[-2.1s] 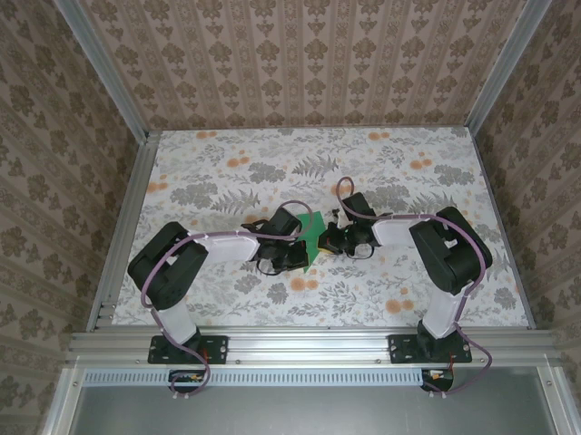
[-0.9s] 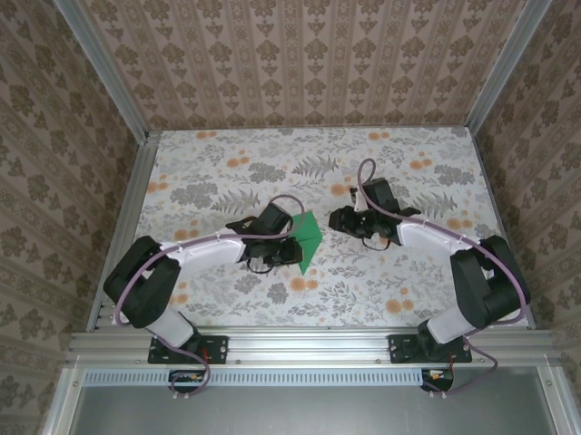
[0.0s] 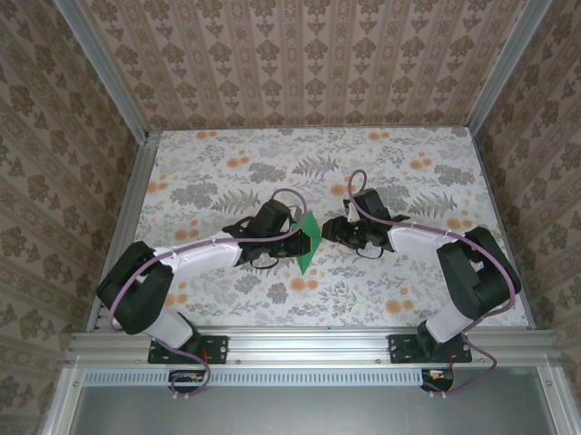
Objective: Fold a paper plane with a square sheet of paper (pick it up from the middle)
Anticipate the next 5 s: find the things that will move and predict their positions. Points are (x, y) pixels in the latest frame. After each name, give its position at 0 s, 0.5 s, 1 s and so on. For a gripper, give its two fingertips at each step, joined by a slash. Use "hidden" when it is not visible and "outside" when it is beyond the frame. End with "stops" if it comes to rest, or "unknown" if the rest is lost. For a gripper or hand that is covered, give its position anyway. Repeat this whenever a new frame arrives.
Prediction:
robot's left gripper: (305, 246)/(309, 246) (301, 249)/(303, 249) (298, 251)/(299, 251) (300, 252)/(301, 252) (296, 250)/(297, 250) (296, 250)/(297, 249) (292, 248)/(293, 248) stops
robot's right gripper: (322, 234)/(333, 239) (323, 234)/(332, 238) (311, 241)/(313, 242) (310, 247)/(311, 248) (308, 246)/(309, 246) (302, 257)/(303, 257) (302, 258)/(303, 258) (298, 265)/(298, 265) (297, 269)/(298, 269) (299, 264)/(302, 265) (316, 242)/(326, 246)

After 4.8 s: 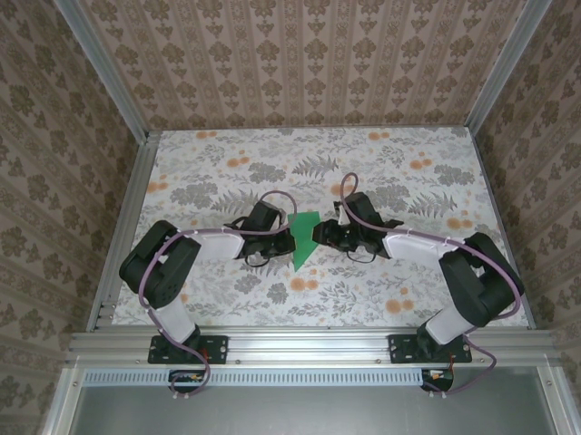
green folded paper: (304, 237) (304, 237) (304, 237) (306, 236) (320, 229) (328, 229) (326, 234) (324, 238) stops
robot's left gripper: (291, 247)/(293, 246) (291, 246)/(292, 246) (291, 247)/(292, 246) (290, 247)/(293, 246) (281, 229)/(296, 226) (269, 219)/(295, 221) (286, 229)/(306, 243) (302, 241)/(314, 257) (311, 242)/(319, 255) (313, 246)/(317, 252) (315, 247)/(315, 247)
robot's right gripper: (312, 237)/(322, 241) (313, 239)/(323, 244) (309, 238)/(318, 242) (309, 240)/(310, 241) (325, 225)/(326, 225) (328, 222)/(328, 222) (327, 232)/(328, 232) (327, 242)/(327, 243) (328, 246)/(328, 246) (326, 245)/(326, 245) (326, 239)/(330, 246)

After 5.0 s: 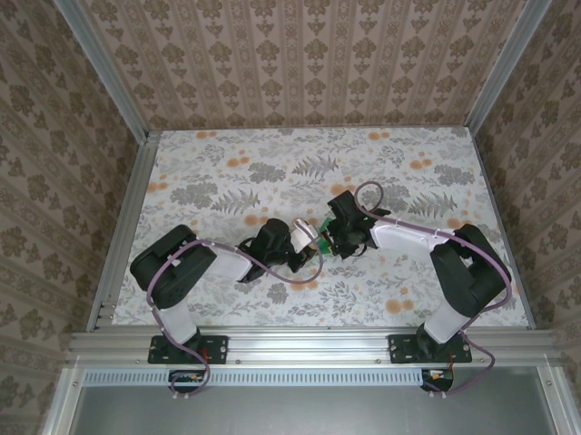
robot's right gripper: (326, 239)/(329, 246) (333, 225)/(343, 237) (326, 239)/(329, 242) (327, 244)/(330, 247) (328, 247)/(331, 250) (326, 245)/(330, 249) (327, 243)/(331, 248) (327, 233)/(333, 238) (323, 233)/(331, 240) stops

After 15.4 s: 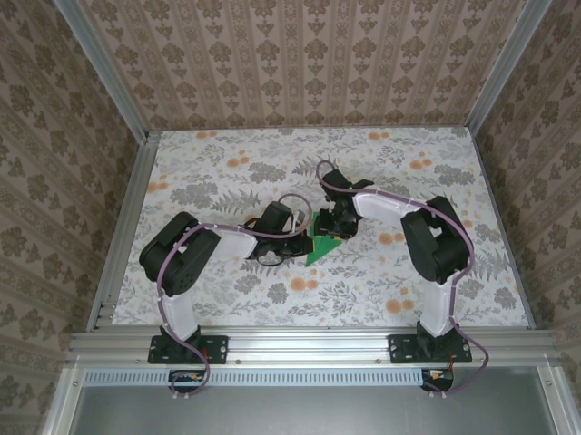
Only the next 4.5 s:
robot's right gripper: (319, 234)/(332, 237) (320, 223)/(325, 224) (316, 242)/(317, 242) (316, 243)/(316, 243) (320, 234)/(320, 235) (320, 231)/(321, 231) (317, 241)/(318, 241) (319, 234)/(319, 234) (323, 221)/(324, 221) (334, 205)/(334, 205)

